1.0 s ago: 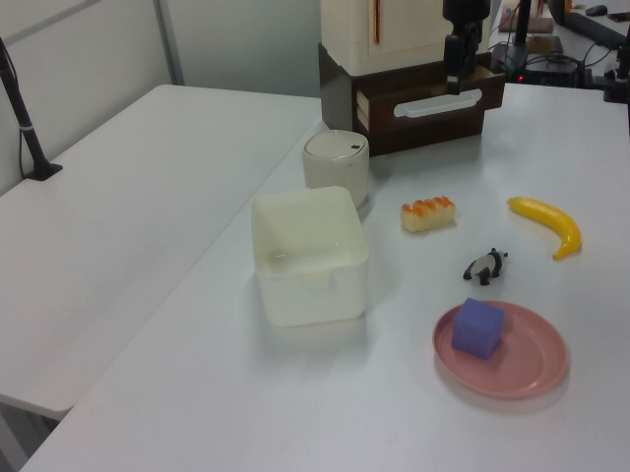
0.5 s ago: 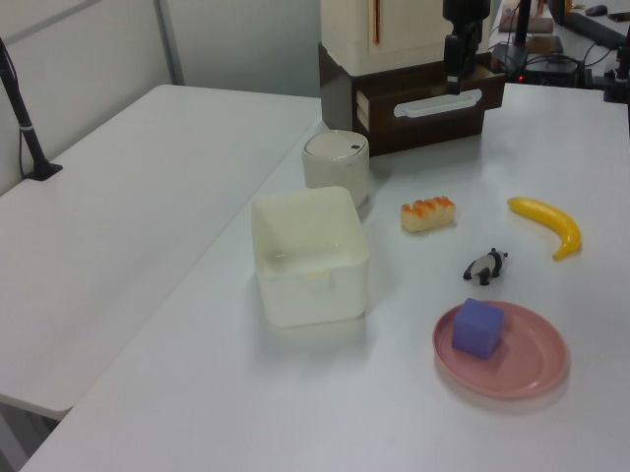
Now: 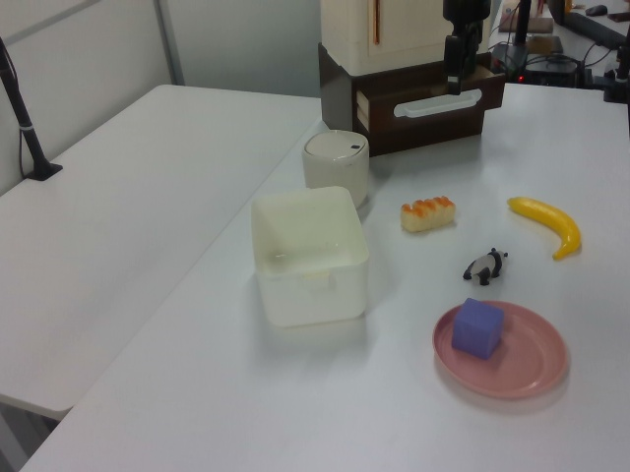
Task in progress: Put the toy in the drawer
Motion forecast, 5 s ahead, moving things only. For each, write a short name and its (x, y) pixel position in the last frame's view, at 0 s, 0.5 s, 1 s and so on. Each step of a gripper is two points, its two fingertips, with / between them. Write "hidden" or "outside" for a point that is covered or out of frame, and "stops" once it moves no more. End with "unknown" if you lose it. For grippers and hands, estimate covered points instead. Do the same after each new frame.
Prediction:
black and white toy panda: (485, 266) (485, 266) (485, 266) (485, 266) (483, 266) (459, 210) (435, 107) (423, 72) (429, 95) stops
gripper: (468, 72)/(454, 92) (473, 93)/(466, 115) (488, 159)/(502, 180) (488, 222)/(512, 244) (490, 255)/(505, 268) (470, 213)/(478, 222) (449, 97)/(452, 108) (433, 66)/(434, 78) (436, 55)/(437, 79) (415, 83)/(406, 110) (430, 90)/(413, 111)

